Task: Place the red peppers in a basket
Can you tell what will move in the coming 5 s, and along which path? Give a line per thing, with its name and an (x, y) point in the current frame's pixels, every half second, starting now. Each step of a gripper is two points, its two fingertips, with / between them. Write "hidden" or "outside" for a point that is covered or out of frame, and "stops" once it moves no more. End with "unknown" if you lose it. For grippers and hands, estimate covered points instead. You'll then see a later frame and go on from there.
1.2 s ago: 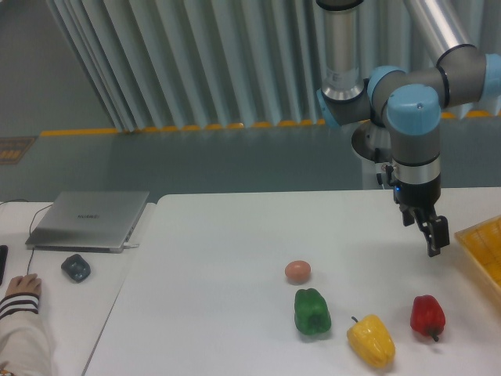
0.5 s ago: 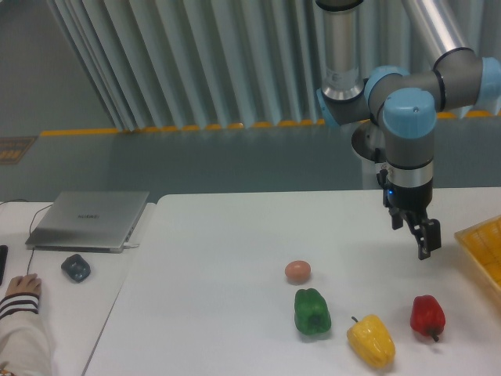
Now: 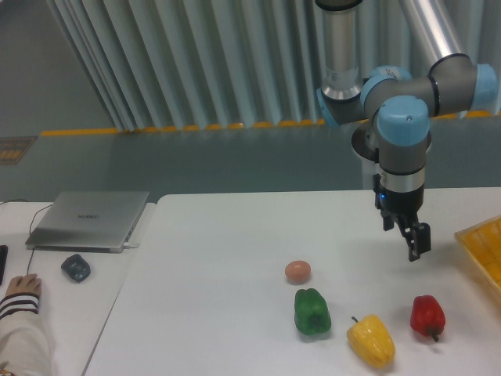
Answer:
red bell pepper: (427, 316) (427, 316) (427, 316) (427, 316) (427, 316) (427, 316) (428, 317) (430, 317) (430, 305) (434, 280) (453, 256)
gripper: (413, 258)/(389, 231) (412, 271)/(376, 251) (436, 285)/(391, 273) (457, 308)/(407, 303) (464, 311)/(415, 307) (458, 316)/(410, 311) (453, 319)/(406, 314) (449, 320)/(416, 318) (444, 313)/(420, 311) (444, 284)/(423, 274) (463, 264)/(448, 249)

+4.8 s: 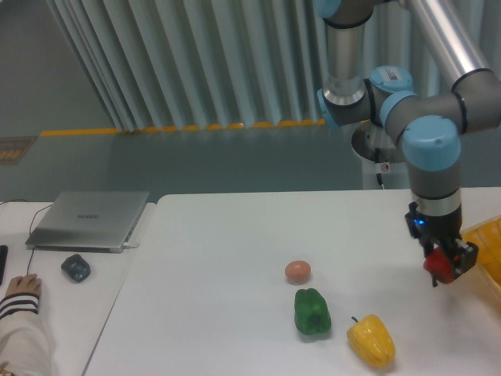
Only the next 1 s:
red bell pepper: (439, 266) (470, 247) (493, 240)
gripper: (448, 273)/(430, 260) (484, 254)/(471, 238) outside/(492, 231)

